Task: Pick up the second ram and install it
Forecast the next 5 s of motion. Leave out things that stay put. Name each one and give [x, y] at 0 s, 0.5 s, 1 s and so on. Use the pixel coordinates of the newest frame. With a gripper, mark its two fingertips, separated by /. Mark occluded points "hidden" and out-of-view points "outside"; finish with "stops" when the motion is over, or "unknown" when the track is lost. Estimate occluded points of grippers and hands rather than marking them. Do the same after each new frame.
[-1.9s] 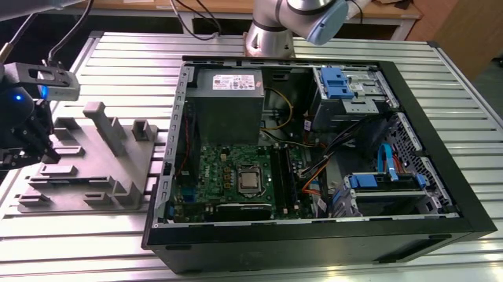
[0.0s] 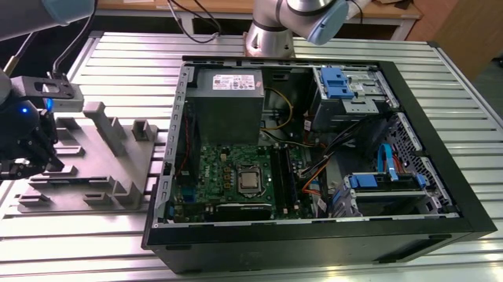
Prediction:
gripper: [61, 175]/[61, 175] [61, 175]/[61, 175] [63, 177]/[63, 177] [64, 179]/[64, 179] [65, 180]/[65, 180] [65, 181]/[65, 181] [65, 181]/[65, 181] [65, 181]/[65, 181] [65, 181]/[65, 181] [67, 177]/[64, 186] [68, 174]/[62, 189]

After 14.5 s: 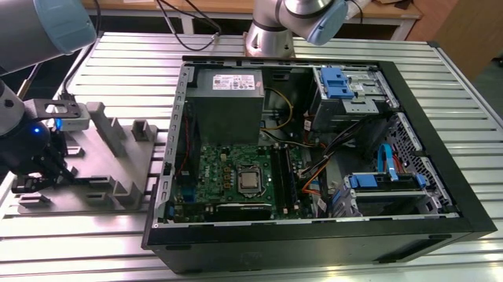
black RAM stick: [70, 182] [70, 181] [71, 181] [71, 181] [71, 181] [68, 179] [66, 177] [63, 173] [60, 169] [56, 165] [53, 162]
gripper: [72, 185]/[72, 185] [72, 185]/[72, 185] [72, 184]/[72, 184] [72, 184]/[72, 184] [72, 184]/[72, 184] [71, 183]/[71, 183] [69, 181]/[69, 181] [65, 177]/[65, 177] [61, 173]/[61, 173] [58, 170]/[58, 170] [54, 167]/[54, 167]

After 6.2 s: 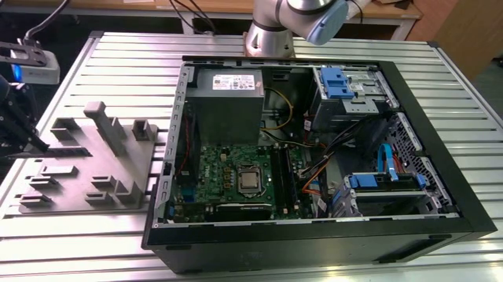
black RAM stick: [46, 153] [39, 146] [33, 139] [27, 132] [20, 124] [13, 116] [7, 109] [6, 106] [8, 106] [19, 106] [30, 106]
gripper: [45, 157]/[45, 157] [38, 151]/[38, 151] [31, 144]/[31, 144] [24, 137]/[24, 137] [15, 129]/[15, 129] [8, 121]/[8, 121] outside outside outside [8, 111]/[8, 111] [20, 111]/[20, 111]

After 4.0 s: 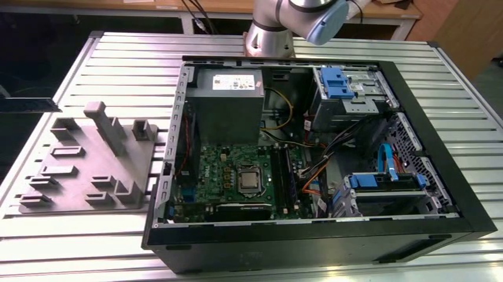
black RAM stick: [8, 106] [19, 106] [30, 106] [41, 106] [57, 106] [74, 106] [88, 106] [105, 106] [121, 106] [135, 106] [149, 106]
gripper: outside [8, 111]/[8, 111] [20, 111]/[20, 111] [35, 111]/[35, 111] [51, 111]/[51, 111] [69, 110]/[69, 110] [87, 110]/[87, 110] [103, 110]/[103, 110] [117, 110]/[117, 110] [131, 110]/[131, 110] [146, 110]/[146, 110]

